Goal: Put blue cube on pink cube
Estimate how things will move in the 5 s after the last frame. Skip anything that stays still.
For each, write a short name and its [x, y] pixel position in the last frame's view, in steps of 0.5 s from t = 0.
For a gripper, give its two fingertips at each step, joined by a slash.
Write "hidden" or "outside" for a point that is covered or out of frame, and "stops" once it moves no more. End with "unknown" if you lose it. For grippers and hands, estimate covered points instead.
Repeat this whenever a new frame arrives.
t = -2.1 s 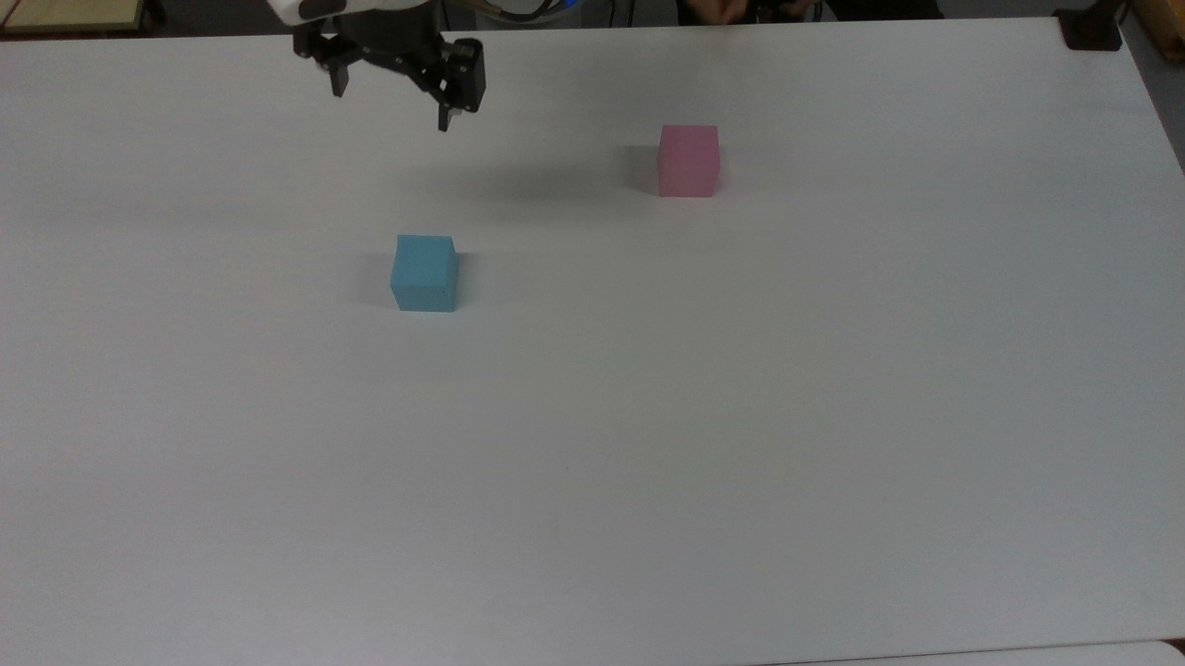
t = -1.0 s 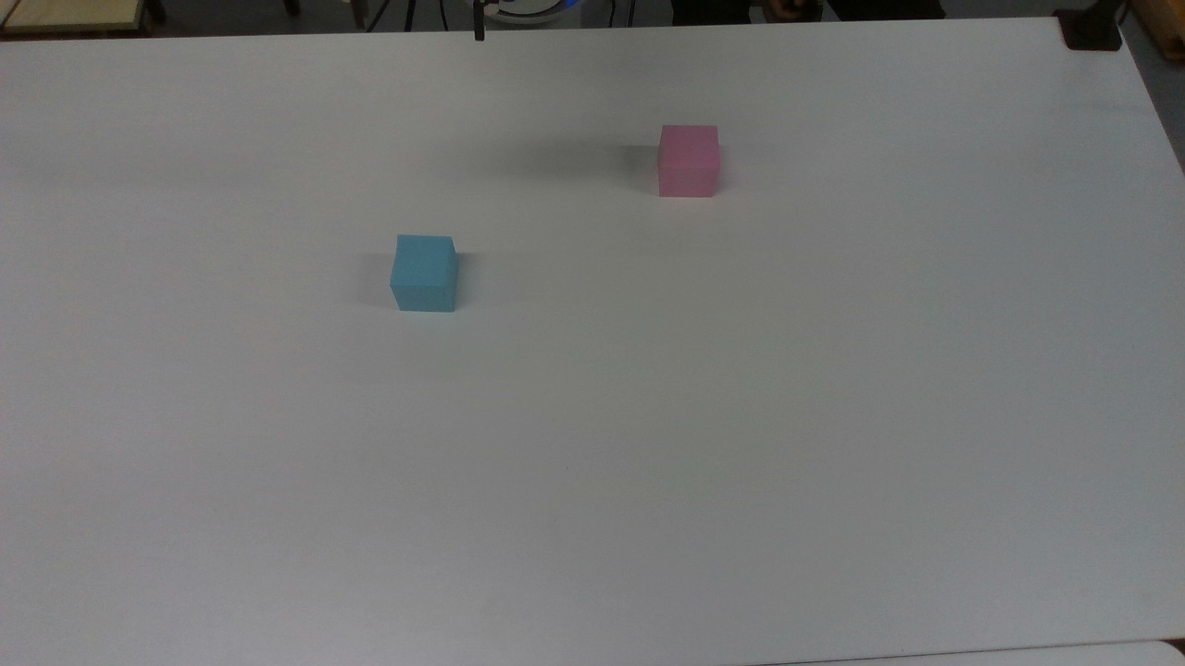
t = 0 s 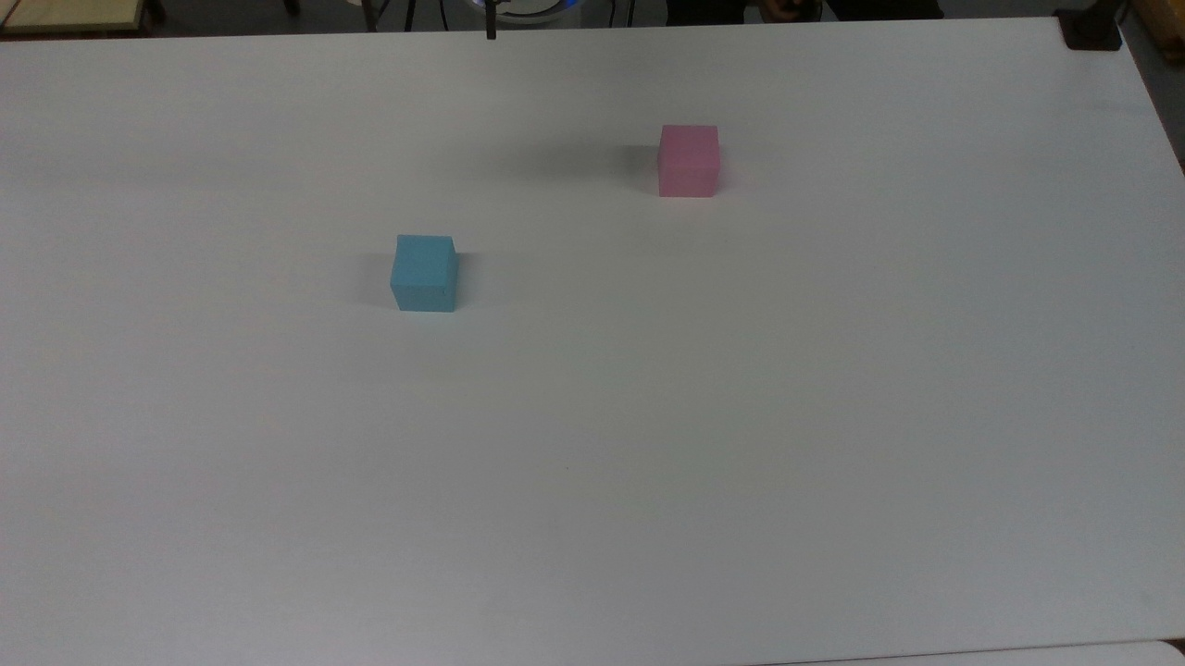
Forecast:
blue cube: [424, 274] [424, 274] [424, 274] [424, 274] [424, 274] [424, 274] [424, 274] [424, 274] [424, 274] [418, 274] [405, 252]
gripper: [379, 34]/[486, 42] [380, 34]/[487, 42] [383, 35]/[490, 42] [383, 35]/[490, 42] [378, 28]/[484, 36] [376, 86]/[475, 93] [372, 204]/[461, 210] [381, 238]/[465, 243] [387, 259]/[466, 262] [387, 263]/[440, 265] [378, 248]/[427, 252]

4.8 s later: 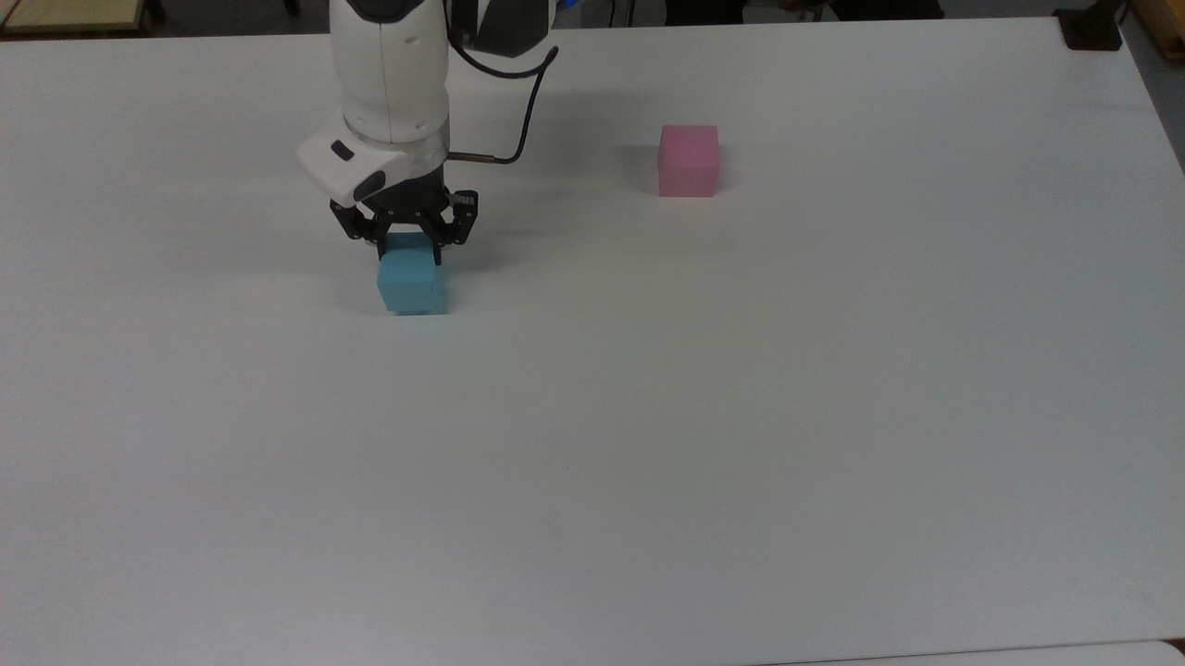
blue cube: [411, 274] [395, 207] [417, 119] [502, 54] [621, 24] [690, 59] [702, 107] [702, 128] stops
gripper: [386, 260]/[433, 263] [367, 189]/[421, 195] [386, 107]/[446, 112] [470, 31]/[530, 30] [593, 0]/outside [674, 56]/[722, 56] [683, 101]/[726, 102] [683, 123]/[726, 125] [667, 122]/[732, 127] [639, 94]/[719, 106] [519, 40]/[613, 59]

